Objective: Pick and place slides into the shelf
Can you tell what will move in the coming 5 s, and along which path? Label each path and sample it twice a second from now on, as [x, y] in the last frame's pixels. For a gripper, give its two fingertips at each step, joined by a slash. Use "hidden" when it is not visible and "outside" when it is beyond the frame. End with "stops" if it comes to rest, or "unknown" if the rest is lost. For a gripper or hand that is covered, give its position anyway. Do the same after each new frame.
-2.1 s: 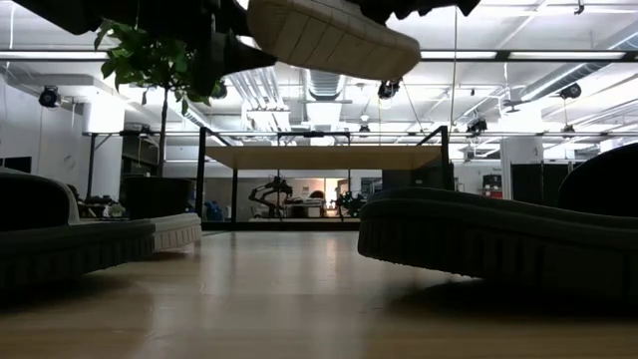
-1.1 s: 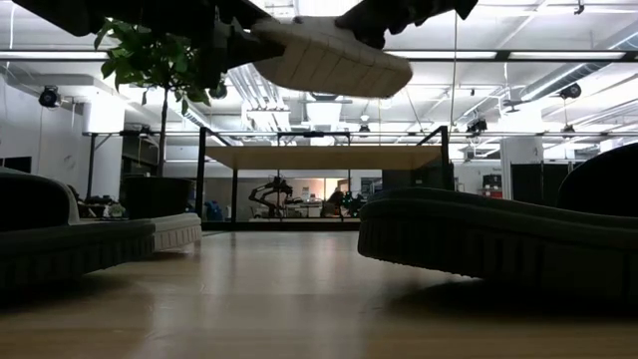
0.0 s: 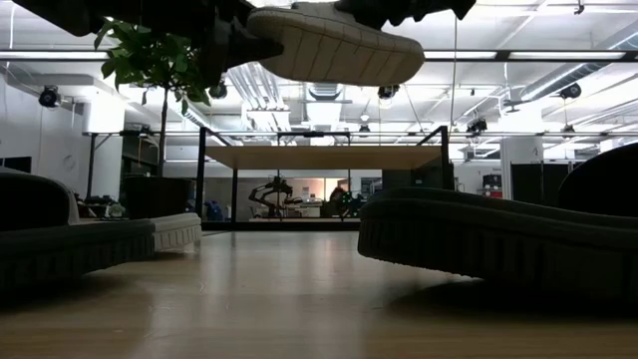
white slide sandal: [336, 44] [330, 39] [315, 35] [278, 55] [266, 78] [257, 100] [250, 119] [245, 130] [242, 133] stops
robot's left gripper: [280, 12]/[285, 32] [283, 16]/[285, 22] [276, 22]/[276, 23] [252, 38]/[252, 39] [257, 67]/[258, 68] [248, 84]/[249, 85] [248, 110]/[249, 111] [241, 119]/[242, 121] [234, 126]/[235, 128] [231, 114]/[236, 133] [240, 111]/[245, 135]
robot's right gripper: [337, 4]/[337, 4] [336, 2]/[336, 2] outside outside outside outside outside outside outside stops

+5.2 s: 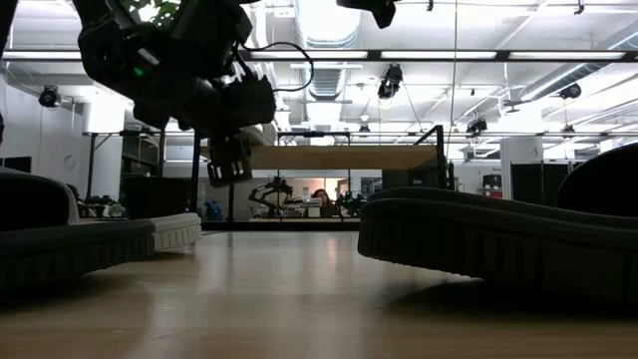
robot's left gripper: [239, 111]/[244, 136] [239, 111]/[244, 136] [237, 85]/[243, 110] [242, 66]/[252, 87] outside outside outside outside stops
robot's right gripper: outside/[337, 1] outside/[339, 5] [342, 1]/[341, 8] [343, 4]/[342, 11] [336, 24]/[336, 28] [305, 79]/[306, 80] [282, 112]/[282, 112] [274, 129]/[274, 129] [272, 126]/[272, 126] [270, 124]/[270, 124] [286, 145]/[286, 145]

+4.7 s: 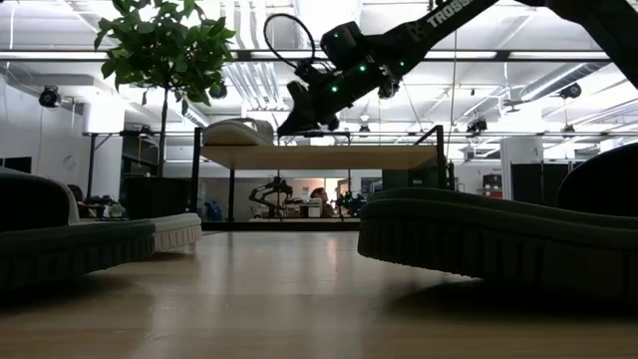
robot's right gripper: [279, 130]/[279, 130] [281, 152]/[281, 152] [279, 146]/[279, 146] [279, 144]/[279, 144] [277, 142]/[277, 142] [281, 144]/[281, 144] [280, 155]/[280, 155] [278, 153]/[278, 153] [287, 147]/[287, 147] [287, 67]/[287, 67] outside

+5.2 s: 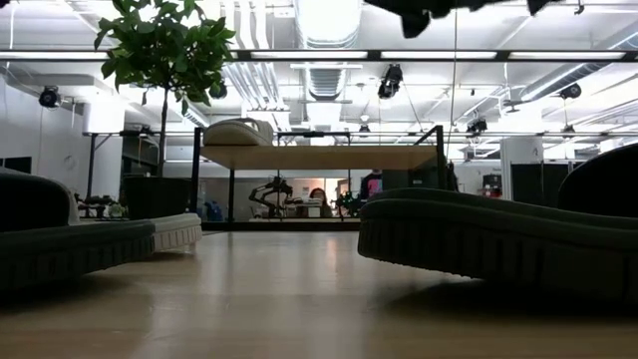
robot's left gripper: outside outside outside outside outside [229, 3]/outside [229, 7]/outside [210, 49]/[209, 14] [179, 99]/[183, 68] outside outside

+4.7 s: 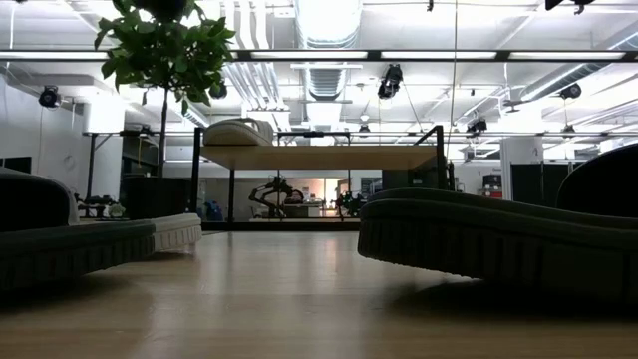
white slide sandal: [92, 221] [92, 221] [92, 221] [92, 221] [92, 221] [92, 221] [94, 222] [104, 223] [121, 223] [136, 219] [151, 216]
robot's left gripper: outside outside [95, 53]/[81, 15] outside outside outside outside outside outside [34, 159]/[25, 127] [57, 185]/[49, 152]

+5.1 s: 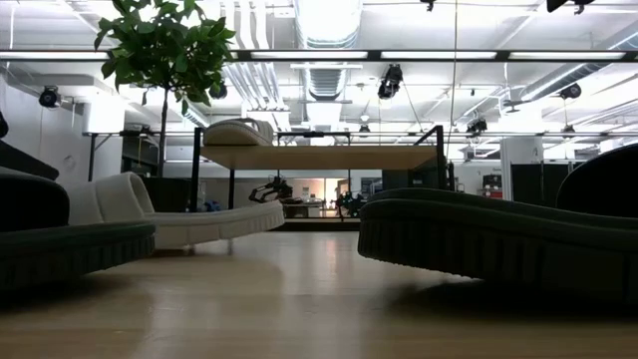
white slide sandal: [155, 215] [158, 220] [165, 222] [170, 219] [167, 209] [167, 154] [184, 66] hidden hidden hidden hidden
robot's left gripper: [58, 186]/[50, 154] [73, 169]/[69, 131] [92, 170]/[98, 131] [101, 182]/[102, 178] [110, 155]/[110, 155] [121, 92]/[121, 92] outside outside outside outside outside

